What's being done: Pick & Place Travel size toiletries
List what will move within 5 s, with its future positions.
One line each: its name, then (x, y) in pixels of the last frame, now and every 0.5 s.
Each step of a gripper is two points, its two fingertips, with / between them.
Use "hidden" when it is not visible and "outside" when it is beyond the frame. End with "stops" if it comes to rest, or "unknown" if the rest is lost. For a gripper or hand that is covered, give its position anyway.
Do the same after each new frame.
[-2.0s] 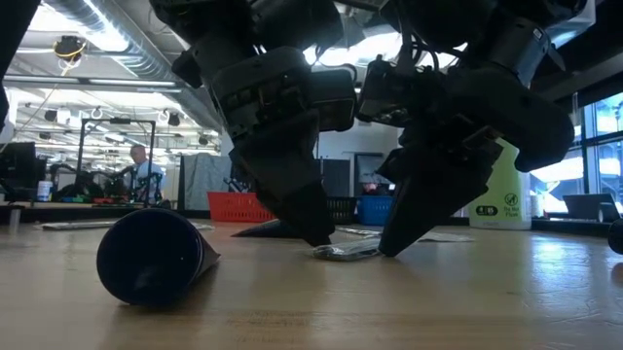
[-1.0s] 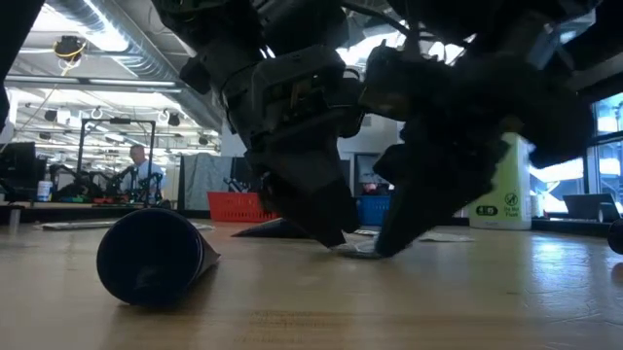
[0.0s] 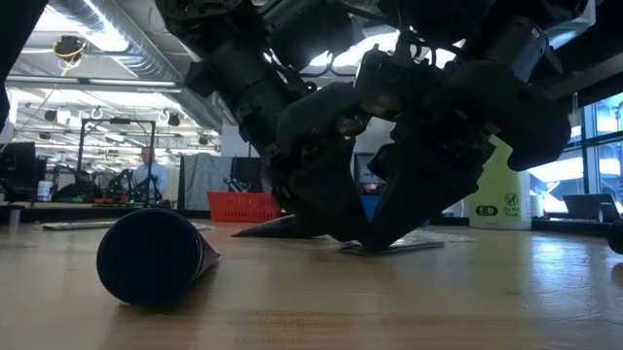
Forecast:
plastic-wrapped toiletry packet: (391, 244) (403, 243) (394, 243) (387, 241) (388, 243) (390, 245) (390, 245) (389, 245) (383, 245) (376, 244) (401, 245)
robot's left gripper: (342, 265)/(352, 264) (350, 272)/(353, 273) (345, 260)/(345, 260) (340, 229)/(340, 229) (342, 226)/(342, 226) (333, 230)/(335, 227) (332, 232)/(334, 219) (332, 232)/(334, 219) (332, 232)/(335, 219) (332, 232)/(335, 219) (318, 235)/(319, 221)
robot's right gripper: (372, 243)/(372, 243) (374, 243)/(374, 243) (417, 200)/(417, 200) (463, 187)/(462, 187) (462, 193)/(458, 191) (480, 199)/(461, 196) (449, 201)/(427, 203) (453, 248)/(423, 243) (441, 261)/(422, 253) (439, 258)/(438, 258) (454, 242)/(453, 242)

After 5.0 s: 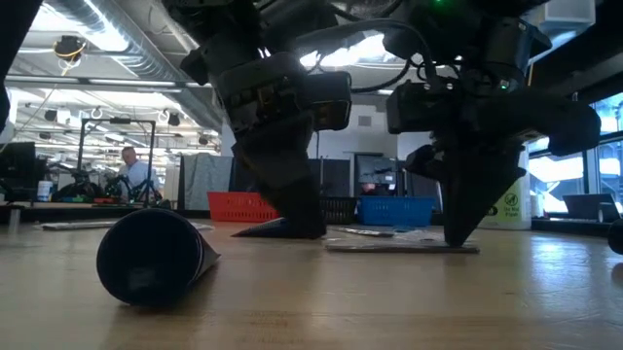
robot's left gripper: (318, 235)/(319, 221) (292, 210)/(293, 206) (303, 212)/(307, 205) (304, 211)/(307, 201) (317, 203)/(319, 191) (323, 199)/(324, 183) stops
robot's right gripper: (454, 242)/(453, 242) (453, 229)/(453, 229) (440, 201)/(437, 202) (453, 218)/(442, 221) (471, 231)/(466, 240) (463, 229)/(456, 241) (457, 243)/(451, 252) (469, 249)/(462, 258) (474, 252)/(466, 261) (488, 248)/(480, 257) (477, 245)/(470, 253)

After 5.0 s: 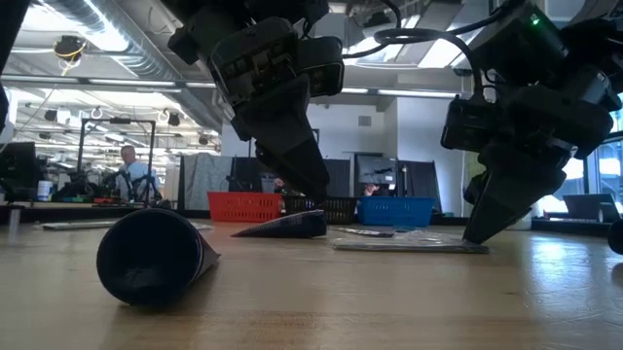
plastic-wrapped toiletry packet: (411, 245) (413, 245) (415, 246) (420, 231) (403, 213) (388, 201) (384, 169) (396, 164) (398, 187) (401, 200) hidden
robot's right gripper: (477, 245)/(470, 253) (468, 240)/(463, 247) (469, 247)/(469, 247) (469, 215)/(469, 216) (446, 194)/(446, 194) (426, 191)/(426, 191) (415, 154)/(415, 154) (423, 151)/(423, 151) (420, 173)/(420, 173) (416, 188)/(416, 188) (415, 188)/(417, 188)

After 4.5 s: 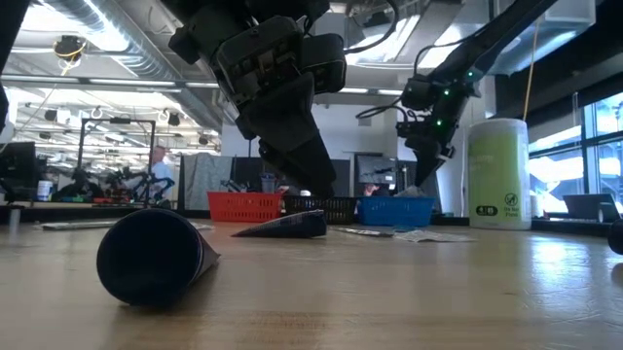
robot's left gripper: (330, 194)/(331, 179) (330, 194)/(331, 179) (330, 194)/(331, 179) (330, 194)/(331, 179) (330, 194)/(331, 179) (335, 166)/(336, 144) (286, 23)/(284, 5) (199, 11)/outside (174, 18)/(166, 3) (176, 10)/outside (209, 37)/(197, 24)
robot's right gripper: (416, 188)/(416, 188) (415, 188)/(417, 188) (412, 185)/(419, 185) (405, 158)/(411, 159) (403, 114)/(404, 116) (410, 98)/(410, 98) (433, 80)/(433, 80) (494, 75)/(494, 76) (520, 41)/(518, 43) (524, 36)/(516, 45) (526, 33)/(514, 47)

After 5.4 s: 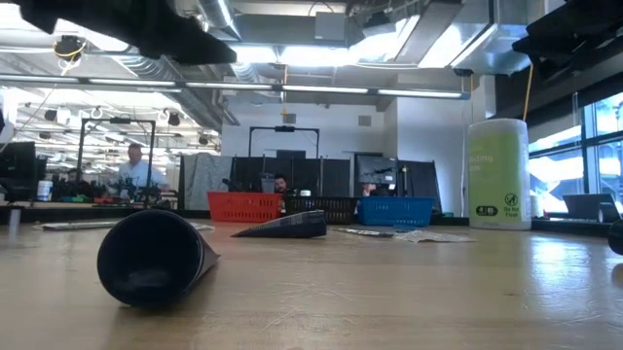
dark shave butter tube: (286, 226) (286, 226) (286, 226) (286, 226) (286, 226) (286, 226) (284, 217) (280, 202) (293, 167) (313, 110) (326, 67)
robot's left gripper: (238, 59)/(227, 52) (290, 118)/(283, 117) (315, 168)/(308, 172) (304, 197)/(298, 200) (297, 233)/(291, 239) (295, 238)/(291, 241) (294, 240)/(289, 243) (289, 222)/(284, 222) (311, 185)/(308, 178) (338, 125)/(335, 103) (348, 66)/(342, 33)
robot's right gripper: (528, 32)/(513, 48) (529, 30)/(512, 49) (529, 29)/(511, 50) (530, 29)/(511, 50) (528, 31)/(512, 49) (527, 32)/(513, 47) (513, 43)/(505, 52) (508, 31)/(502, 40) (486, 47)/(479, 55) (464, 48)/(456, 52) (452, 19)/(442, 23)

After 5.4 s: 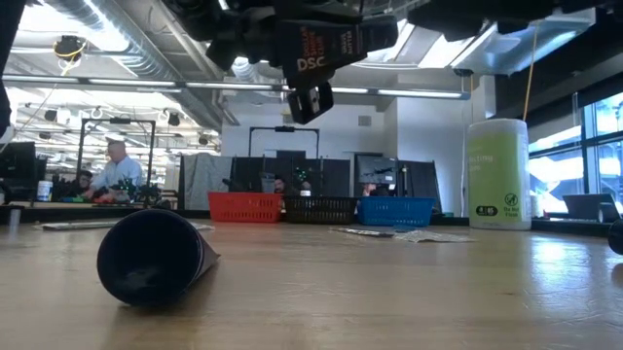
dark shave butter tube: (333, 44) (331, 21) (336, 12) (336, 14) (336, 16) (336, 15) (335, 14) (334, 14) (334, 14) (336, 16) (340, 15)
robot's left gripper: (362, 52)/(358, 18) (361, 28)/outside (364, 17)/outside (362, 21)/outside (363, 23)/outside (361, 20)/outside (360, 18)/outside (360, 18)/outside (360, 18)/outside (362, 26)/outside (328, 40)/outside
robot's right gripper: (437, 5)/(409, 19) (391, 9)/(370, 20) (379, 5)/(366, 13) (374, 8)/(366, 13) outside/(364, 8) outside/(365, 6) outside/(365, 8) outside/(365, 8) outside/(365, 7) outside/(365, 7) outside/(371, 7)

